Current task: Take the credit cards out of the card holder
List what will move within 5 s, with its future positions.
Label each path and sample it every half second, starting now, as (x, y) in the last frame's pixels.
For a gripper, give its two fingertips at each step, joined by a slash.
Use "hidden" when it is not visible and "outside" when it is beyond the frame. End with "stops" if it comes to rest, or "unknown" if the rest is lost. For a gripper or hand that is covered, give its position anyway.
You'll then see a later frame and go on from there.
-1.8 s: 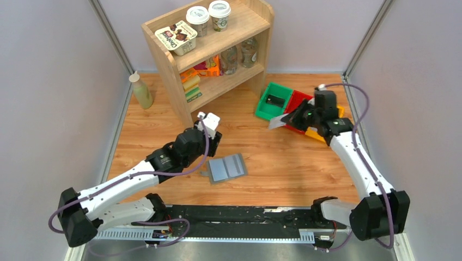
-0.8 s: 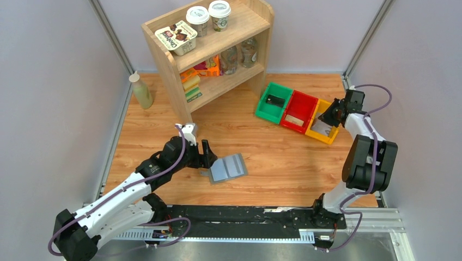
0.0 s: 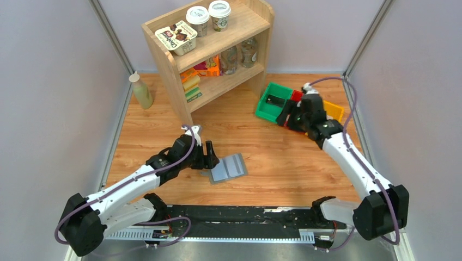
robot's left gripper: (203, 160)/(219, 160) (201, 167)/(215, 166) (205, 170)/(211, 170) (207, 171)/(212, 171) (208, 172)/(211, 171) (204, 169)/(210, 168) (204, 164)/(210, 163) (213, 164)/(219, 162) (219, 166)/(225, 164) (221, 167)/(226, 164) (222, 167)/(226, 165)
robot's right gripper: (278, 119)/(291, 123) (237, 156)/(247, 156) (232, 167)/(243, 166) (230, 168)/(239, 167) (222, 168)/(230, 167) (211, 172)/(220, 170) (216, 171)/(217, 171) (222, 160)/(223, 160) (239, 162)/(240, 162) (238, 164)/(240, 164) (235, 166)/(237, 166)

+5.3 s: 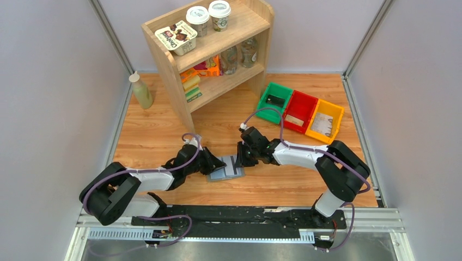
silver credit card: (228, 167) (229, 167) (228, 167) (228, 167) (227, 168) (224, 167) (224, 167) (223, 166) (222, 166) (218, 166) (210, 167)
robot's left gripper: (224, 165)/(226, 164) (225, 164)/(225, 164) (217, 167)/(217, 167) (216, 170)/(218, 167) (216, 169)/(219, 167) (218, 168)/(222, 165) (221, 164)/(222, 163) (224, 166)/(225, 165) (222, 165)/(223, 164) (220, 165)/(220, 165) (209, 168)/(209, 168)

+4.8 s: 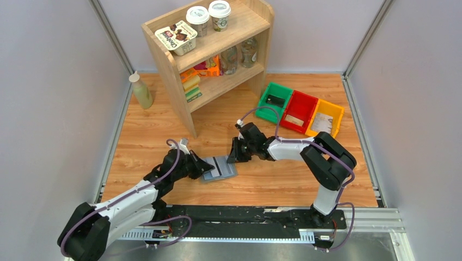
silver credit card: (212, 167) (205, 166) (202, 158) (220, 146) (232, 140) (257, 133) (292, 126) (320, 122) stops
robot's left gripper: (213, 167)/(213, 167) (204, 171)/(204, 171) (204, 158)/(204, 158) (219, 147)/(219, 147) (228, 142)/(228, 142) (229, 139)/(231, 143) (211, 132)/(225, 145) (206, 151)/(221, 158) (201, 156)/(217, 160) (194, 161)/(211, 162) (193, 165)/(208, 163)
robot's right gripper: (228, 162)/(229, 162) (229, 162)/(231, 162) (225, 149)/(242, 150) (232, 128)/(248, 136) (231, 131)/(242, 139) (236, 135)/(236, 135) (273, 121)/(273, 121) (327, 119)/(327, 119) (322, 117)/(322, 117) (327, 114)/(338, 122) (264, 134)/(275, 137)

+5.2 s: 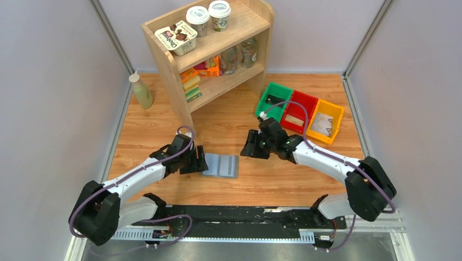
grey-blue card holder: (219, 166) (223, 165) (228, 163) stops
silver credit card: (227, 166) (231, 164) (236, 162) stops
robot's left gripper: (194, 170)/(208, 168) (205, 173)/(211, 171) (210, 173)/(213, 171) (212, 173)/(214, 171) (213, 173)/(215, 171) (213, 173)/(215, 171) (213, 173)/(215, 172) (213, 173)/(215, 172) (213, 173)/(215, 172) (211, 169)/(215, 167) (209, 167)/(213, 164)
robot's right gripper: (242, 154)/(250, 155) (234, 161)/(242, 162) (233, 162)/(241, 162) (230, 162)/(238, 162) (222, 163)/(229, 163) (228, 156)/(240, 155) (230, 158)/(243, 156) (229, 161)/(240, 159) (223, 162)/(234, 160) (217, 164)/(225, 163) (221, 163)/(225, 163)

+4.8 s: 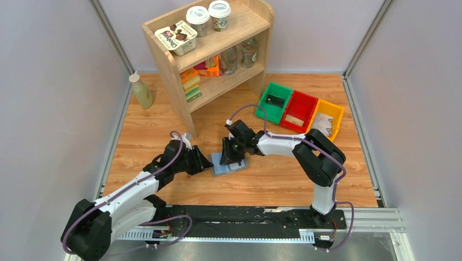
silver credit card: (235, 161) (235, 160) (235, 160) (234, 160) (232, 160) (232, 160) (232, 161) (225, 164) (215, 161) (222, 148) (238, 138)
robot's left gripper: (208, 167)/(213, 165) (213, 160)/(218, 158) (224, 156)/(228, 153) (225, 160)/(230, 157) (227, 159)/(231, 156) (229, 157)/(231, 156) (230, 159)/(230, 159) (223, 162)/(223, 162) (212, 165)/(212, 165) (223, 146)/(223, 146) (233, 142)/(233, 142)
robot's right gripper: (221, 163)/(225, 163) (224, 156)/(228, 156) (240, 151)/(244, 151) (238, 155)/(240, 155) (237, 157)/(238, 157) (237, 157)/(238, 157) (237, 157)/(239, 157) (238, 157)/(238, 157) (237, 152)/(244, 152) (236, 129)/(253, 134) (234, 129)/(247, 139)

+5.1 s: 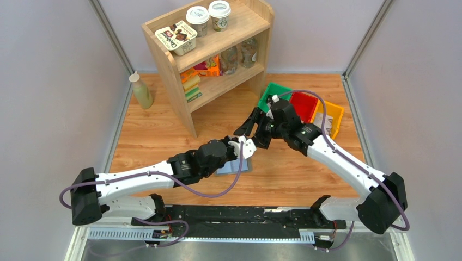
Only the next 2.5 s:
silver credit card: (243, 136) (248, 124) (299, 117) (323, 123) stops
robot's left gripper: (234, 139)/(234, 139) (234, 132)/(239, 140) (194, 120)/(213, 130) (166, 135)/(187, 134) (153, 140)/(175, 136) (132, 140)/(157, 134)
robot's right gripper: (235, 133)/(246, 141) (244, 129)/(244, 129) (296, 114)/(296, 114) (328, 122)/(328, 122) (320, 118)/(331, 128) (346, 99)/(364, 115)

